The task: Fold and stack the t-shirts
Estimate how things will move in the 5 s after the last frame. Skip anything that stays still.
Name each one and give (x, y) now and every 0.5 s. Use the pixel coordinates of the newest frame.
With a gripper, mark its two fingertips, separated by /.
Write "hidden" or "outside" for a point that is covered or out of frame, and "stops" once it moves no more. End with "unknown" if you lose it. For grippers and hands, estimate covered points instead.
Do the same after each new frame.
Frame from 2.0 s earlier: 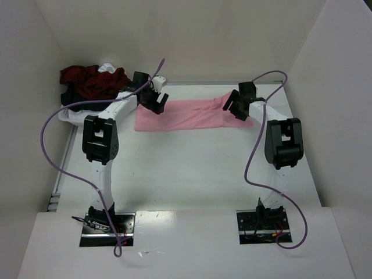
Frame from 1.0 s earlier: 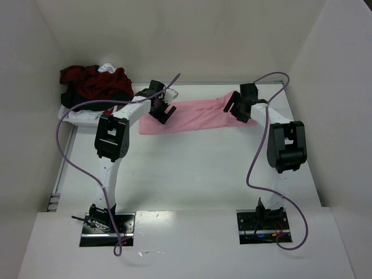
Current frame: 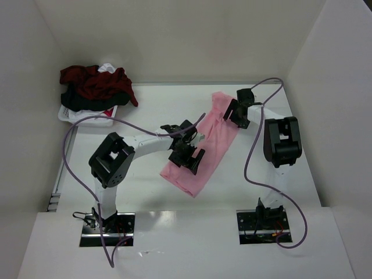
pink t-shirt: (203, 145) (203, 148) (197, 145) (190, 140) (190, 140) (190, 140) (190, 140) (190, 140) (190, 140) (191, 138) (191, 129)
robot's left gripper: (181, 167)/(195, 174) (189, 178)/(204, 183) (188, 180)/(203, 183) (180, 172)/(196, 174) (166, 166)/(184, 165) (159, 182)/(175, 178) (162, 184)/(176, 179) (165, 186)/(177, 182) (169, 185)/(173, 184) (172, 182)/(172, 182) (178, 158)/(178, 158)
robot's right gripper: (226, 120)/(238, 126) (212, 113)/(224, 118) (195, 108)/(207, 111) (192, 105)/(206, 108) (205, 110)/(219, 116) (204, 170)/(215, 178) (204, 180)/(214, 187) (204, 182)/(213, 189) (204, 184)/(211, 187) (205, 183)/(205, 183) (206, 152)/(206, 152)

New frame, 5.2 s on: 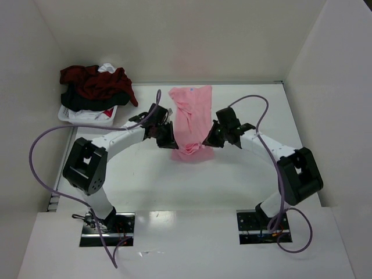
pink t-shirt: (192, 124) (192, 119) (192, 119) (192, 119) (192, 119) (191, 121) (189, 127) (190, 134) (189, 130) (191, 119) (191, 119)
robot's left gripper: (177, 148)/(177, 148) (173, 125)/(180, 123) (161, 124)/(173, 119) (169, 150)/(181, 147) (171, 148)/(179, 145) (174, 148)/(174, 148) (172, 156)/(172, 156) (169, 156)/(169, 156) (169, 120)/(169, 120) (165, 98)/(177, 95) (160, 108)/(169, 106)
robot's right gripper: (204, 143)/(204, 143) (202, 119)/(205, 121) (207, 112)/(217, 119) (207, 144)/(217, 150) (209, 144)/(214, 148) (211, 148)/(211, 148) (210, 153)/(210, 153) (211, 156)/(211, 156) (205, 123)/(205, 123) (206, 103)/(216, 110) (210, 105)/(219, 112)

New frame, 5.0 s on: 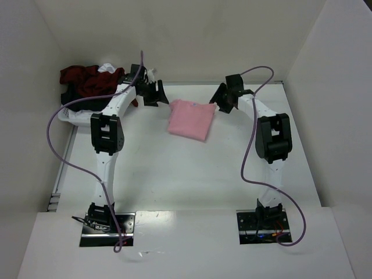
pink t-shirt: (191, 119) (191, 119) (191, 119) (191, 118) (199, 111) (199, 110) (196, 112) (192, 115) (192, 115) (194, 113) (227, 102)
robot's left gripper: (159, 106)/(169, 103) (165, 126)/(175, 124) (167, 125)/(175, 123) (168, 125)/(174, 124) (166, 128)/(175, 127) (167, 120)/(177, 117) (170, 121)/(180, 116) (169, 124)/(179, 119) (165, 125)/(176, 121) (163, 124)/(174, 121) (162, 127)/(172, 123)
robot's right gripper: (210, 103)/(219, 110) (209, 114)/(218, 120) (210, 111)/(213, 113) (210, 103)/(210, 103) (203, 90)/(211, 94) (212, 101)/(223, 107) (204, 112)/(213, 117) (200, 117)/(214, 124) (202, 115)/(211, 120) (208, 118)/(208, 118) (245, 100)/(245, 100)

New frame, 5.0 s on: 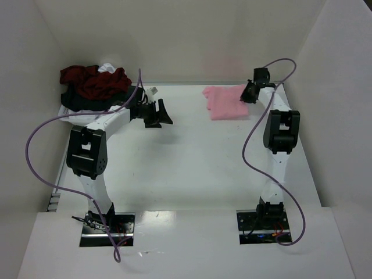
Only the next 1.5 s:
pink t-shirt: (226, 102) (260, 100) (263, 103) (263, 103)
robot's left gripper: (162, 127)/(172, 123) (160, 128)/(171, 124) (160, 127)/(171, 123) (149, 113)/(164, 111)
robot's right gripper: (241, 100)/(241, 100) (273, 100)/(273, 100) (270, 99)/(286, 106) (271, 83)/(290, 93)

